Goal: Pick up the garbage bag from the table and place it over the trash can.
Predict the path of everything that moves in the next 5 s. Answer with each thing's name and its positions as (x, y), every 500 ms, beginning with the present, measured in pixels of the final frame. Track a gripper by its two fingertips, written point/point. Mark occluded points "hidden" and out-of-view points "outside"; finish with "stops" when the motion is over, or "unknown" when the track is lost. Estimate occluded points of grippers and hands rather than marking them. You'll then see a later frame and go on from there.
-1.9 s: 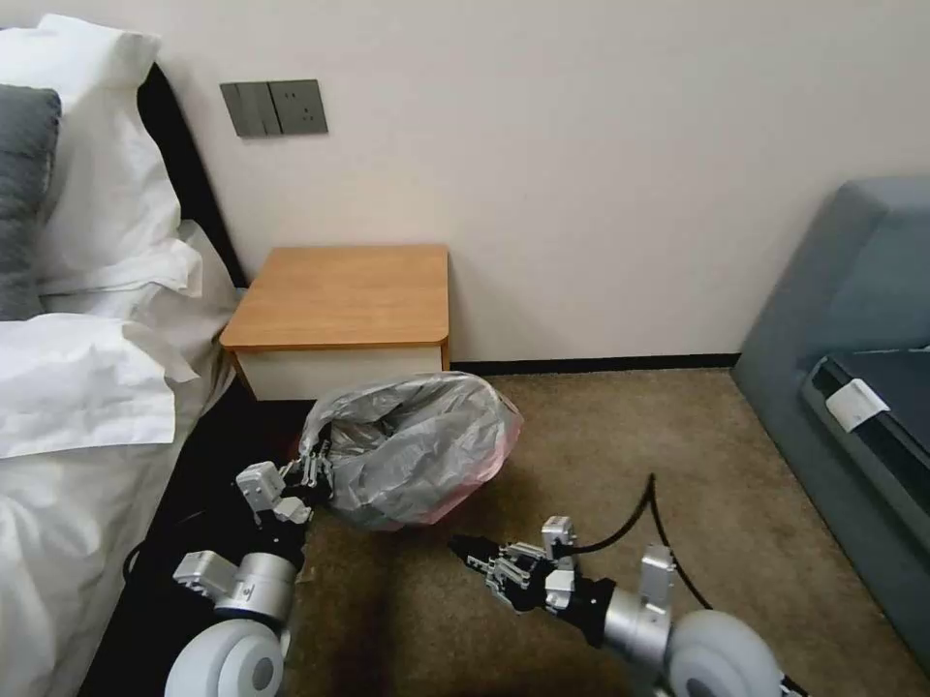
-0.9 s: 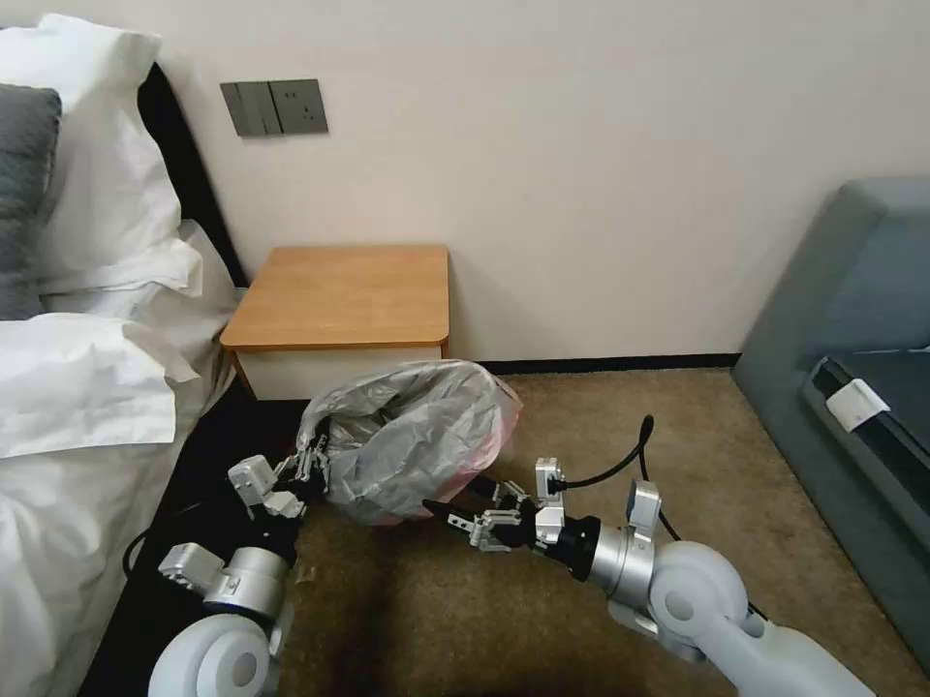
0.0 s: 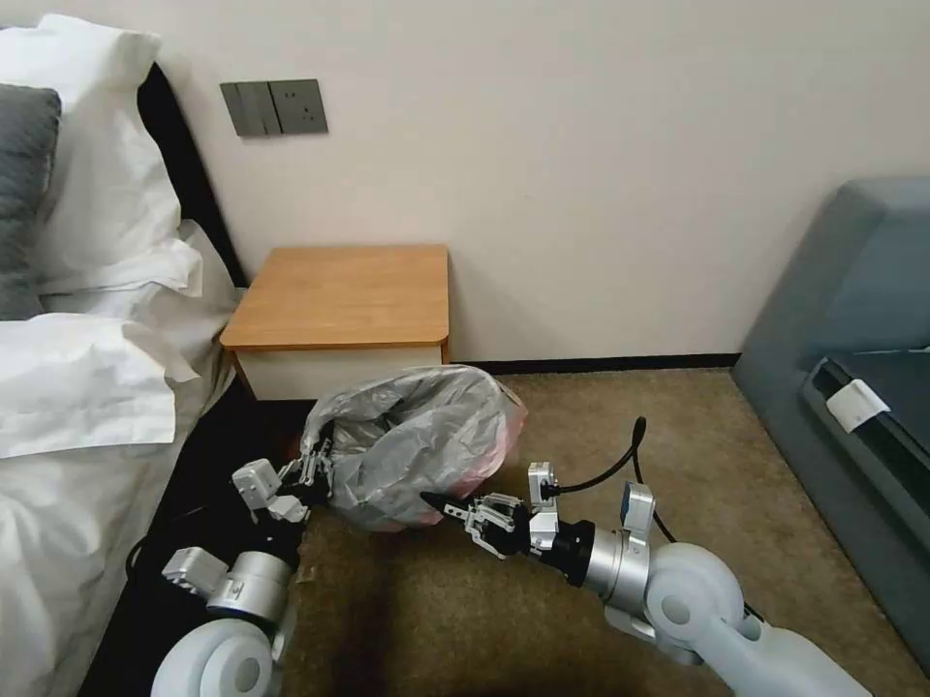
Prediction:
robot's right gripper: (431, 493)/(427, 496) (430, 509)/(430, 509) (439, 521)/(439, 521) (454, 490)/(453, 490) (465, 489)/(465, 489) (480, 484)/(480, 484) (493, 476)/(493, 476) (496, 496)/(484, 508) (582, 429)/(538, 468) (452, 389)/(429, 437) (377, 451)/(376, 459)

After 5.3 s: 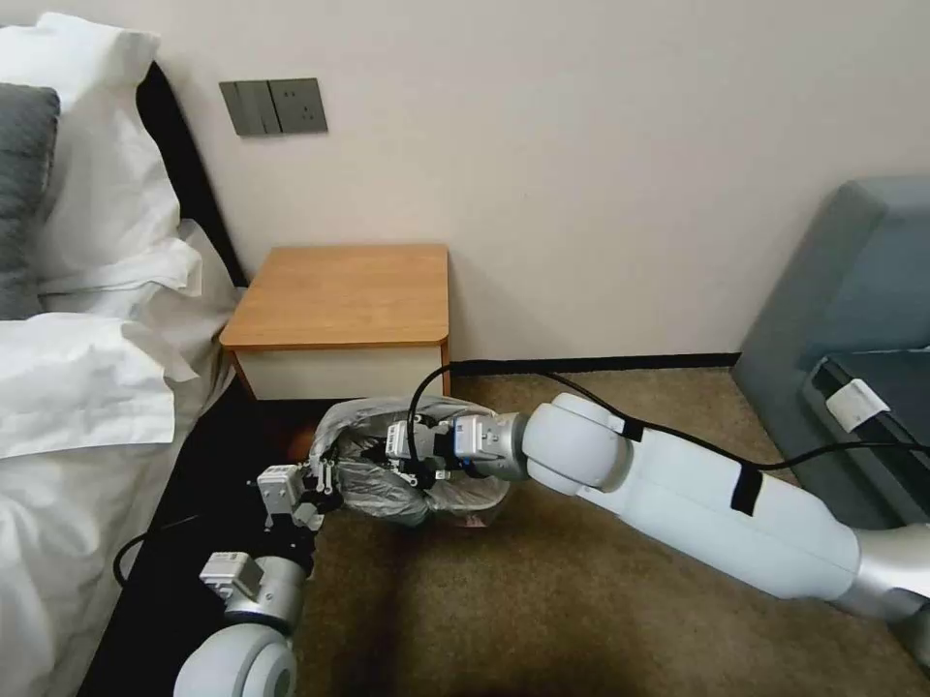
gray plastic garbage bag: (411, 462) (410, 459) (412, 462) (413, 465) (413, 467) (413, 470) (414, 476) (420, 489) (442, 533) (454, 558) (457, 561)
green trash can: (410, 465) (408, 462) (410, 465) (411, 468) (411, 470) (411, 473) (413, 478) (418, 492) (439, 535) (451, 558) (454, 561)
robot's left gripper: (330, 429)/(335, 428) (324, 428)/(329, 427) (331, 425)/(336, 425) (335, 422)/(341, 423) (340, 423)/(345, 423) (336, 429)/(342, 430) (327, 440)/(332, 439) (335, 474)/(340, 473) (357, 514)/(362, 513) (373, 532)/(378, 531) (362, 538)/(387, 531)
robot's right gripper: (363, 455)/(363, 456) (367, 456)/(367, 456) (378, 455)/(378, 455) (388, 455)/(388, 455) (394, 455)/(394, 455) (388, 462)/(388, 462) (386, 455)/(386, 456) (491, 394)/(466, 415) (600, 372)/(535, 398) (634, 358)/(564, 382) (640, 355)/(569, 378)

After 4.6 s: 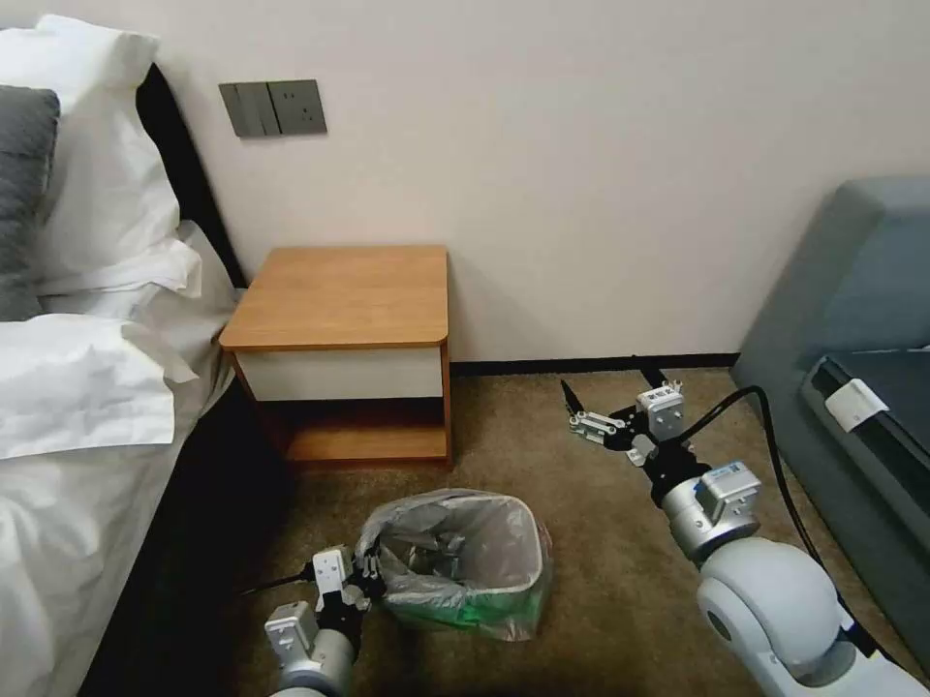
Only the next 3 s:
robot's left gripper: (372, 536)/(377, 535) (359, 538)/(390, 531) (337, 533)/(397, 521) (287, 491)/(355, 483) (279, 459)/(354, 459) (254, 461)/(333, 458) (257, 462)/(334, 459)
robot's right gripper: (636, 359)/(566, 383) (640, 355)/(570, 378) (641, 358)/(569, 380) (656, 389)/(583, 405) (693, 467)/(616, 472) (736, 483)/(653, 482) (739, 485)/(656, 484)

